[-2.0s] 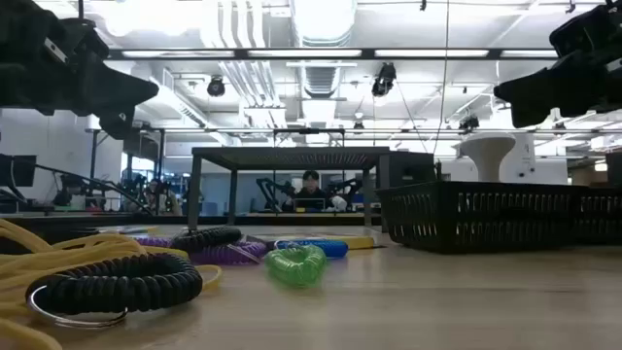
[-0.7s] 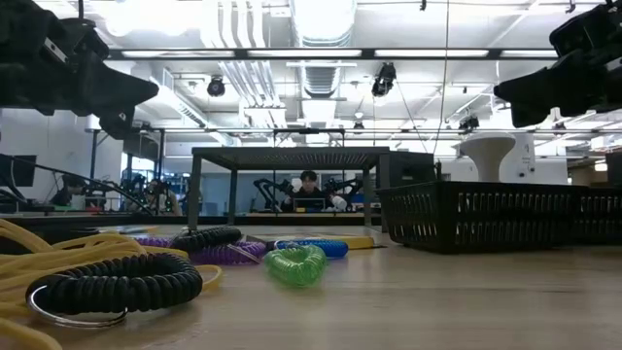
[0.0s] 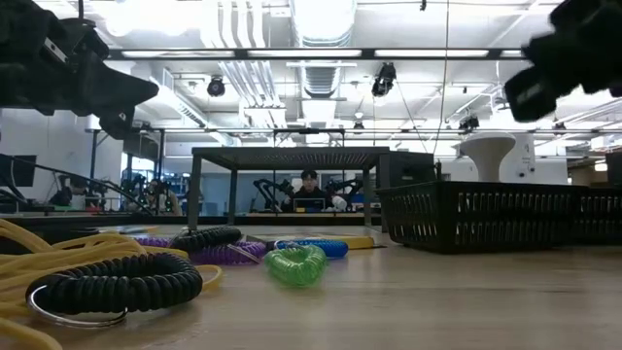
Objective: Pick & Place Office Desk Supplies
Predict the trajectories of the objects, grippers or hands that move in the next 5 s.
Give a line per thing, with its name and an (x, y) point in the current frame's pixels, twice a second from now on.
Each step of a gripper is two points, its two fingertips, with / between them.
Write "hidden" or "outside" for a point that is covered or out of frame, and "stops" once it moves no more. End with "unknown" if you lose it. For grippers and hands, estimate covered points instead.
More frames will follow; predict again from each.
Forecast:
black plastic basket: (477, 216) (477, 216) (474, 216) (431, 161) (393, 138) (357, 125) (347, 125) (350, 127) stops
robot's right gripper: (527, 51)/(521, 56) (425, 149)/(427, 160) (386, 204)/(402, 207) (395, 153)/(395, 154) (320, 26)/(320, 26) (333, 108)/(333, 108) (339, 121)/(339, 121) (340, 124)/(340, 124) (342, 122)/(344, 122) (347, 124)/(348, 125) (347, 123)/(348, 123)

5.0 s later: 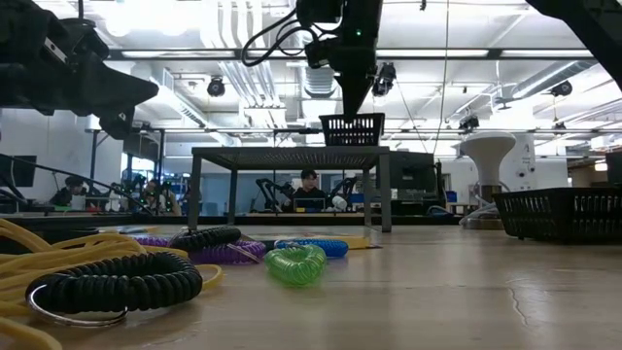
black plastic basket: (352, 130) (352, 130) (354, 131) (355, 131) (355, 131) (355, 131) (355, 131) (355, 131) (361, 132) (370, 132) (370, 132)
black plastic basket: (570, 215) (570, 215) (570, 215) (570, 215) (570, 215) (525, 193) (414, 137) (304, 82) (262, 78) (297, 121) (296, 125)
robot's right gripper: (347, 123)/(348, 123) (348, 123)/(348, 123) (349, 108)/(349, 107) (392, 76)/(395, 83) (477, 150)/(491, 152) (511, 200)/(532, 201) (507, 173)/(507, 174) outside (285, 87)/(285, 87) (296, 109)/(296, 109) (298, 112)/(299, 112)

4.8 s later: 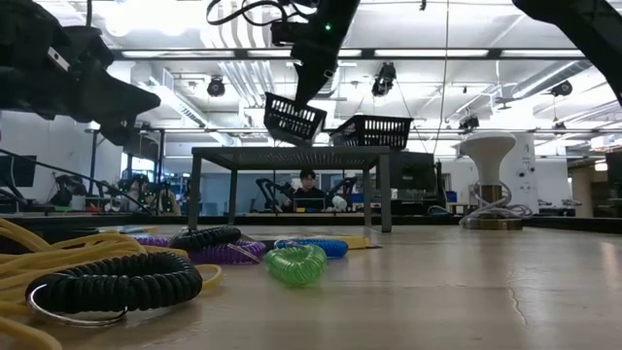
black plastic basket: (370, 132) (370, 132) (370, 132) (365, 132) (357, 131) (350, 130) stops
black plastic basket: (294, 120) (299, 132) (299, 132) (299, 132) (294, 132) (285, 132) stops
robot's right gripper: (297, 111)/(297, 111) (293, 110)/(295, 110) (369, 110)/(372, 110) (408, 131)/(410, 131) (388, 132)/(390, 133) (382, 127)/(384, 127) (431, 95)/(433, 96) (620, 105)/outside outside outside (443, 193)/(442, 195)

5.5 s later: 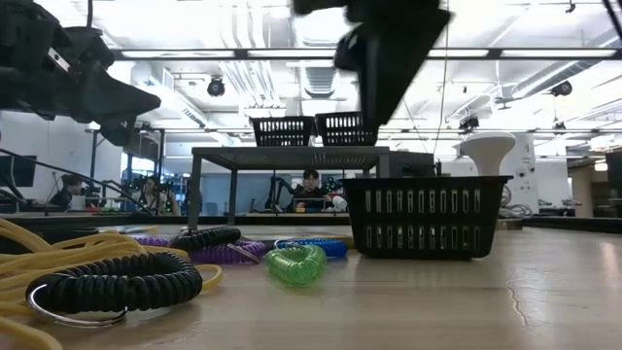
black plastic basket: (425, 217) (425, 217) (425, 217) (425, 217) (425, 217) (425, 217) (425, 217) (425, 217) (417, 178) (388, 126) (300, 125)
robot's left gripper: (160, 106)/(159, 104) (160, 106)/(159, 104) (163, 88)/(161, 87) (169, 34)/(167, 31) (278, 19)/(277, 16) (337, 135)/(333, 130) (401, 180)/(402, 181) (413, 190)/(414, 192) (409, 200)/(413, 204) (341, 45)/(341, 45) (184, 47)/(184, 47)
robot's right gripper: (387, 120)/(377, 127) (402, 73)/(391, 81) (468, 79)/(446, 94) (457, 60)/(440, 75) (429, 97)/(428, 94) (436, 89)/(434, 92) (451, 78)/(445, 85) stops

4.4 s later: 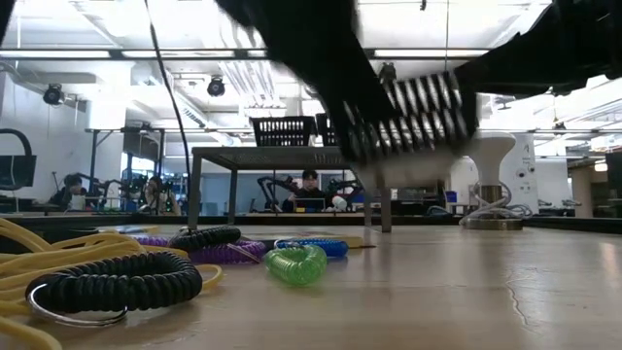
black plastic basket: (405, 126) (318, 126) (230, 125) (219, 130) stops
robot's left gripper: (381, 102)/(381, 102) (180, 32)/(180, 32) (197, 114)/(197, 114) (206, 127)/(205, 127) (222, 119)/(219, 122) (227, 95)/(226, 93) (220, 51)/(207, 39) (243, 160)/(240, 158) (211, 231)/(212, 228) (221, 241)/(222, 241) (238, 142)/(238, 141)
robot's right gripper: (454, 77)/(447, 85) (455, 80)/(448, 87) (454, 79)/(447, 86) (454, 80)/(448, 88) (454, 80)/(448, 88) (456, 80)/(448, 88) (450, 107)/(441, 113) (377, 123)/(375, 120) (378, 148)/(374, 138) stops

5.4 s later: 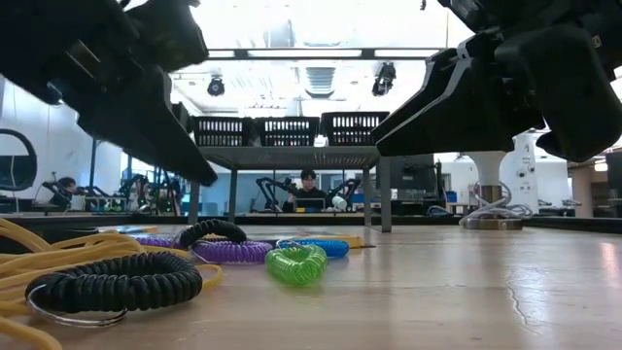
black coil keychain: (212, 235) (215, 238) (220, 193) (226, 98) (222, 98) (236, 130) hidden hidden hidden hidden hidden
yellow crayon box: (317, 243) (317, 243) (317, 243) (317, 243) (317, 243) (317, 243) (317, 243) (317, 243) (317, 243) (316, 236) (315, 223)
robot's left gripper: (216, 187)/(211, 184) (231, 226)/(226, 225) (243, 202)/(243, 203) (243, 64)/(244, 64) (227, 108)/(228, 107) (238, 121)/(244, 119) (248, 85)/(253, 79) (249, 109)/(248, 98) (239, 219)/(237, 219) (246, 254)/(245, 258) (259, 248)/(260, 251)
robot's right gripper: (379, 150)/(375, 139) (379, 150)/(375, 139) (380, 151)/(375, 140) (380, 152)/(376, 141) (380, 152)/(376, 141) (380, 152)/(376, 141) (381, 153)/(376, 141) (372, 182)/(367, 179) (353, 226)/(361, 237) (349, 235)/(362, 250) (335, 198)/(344, 220)

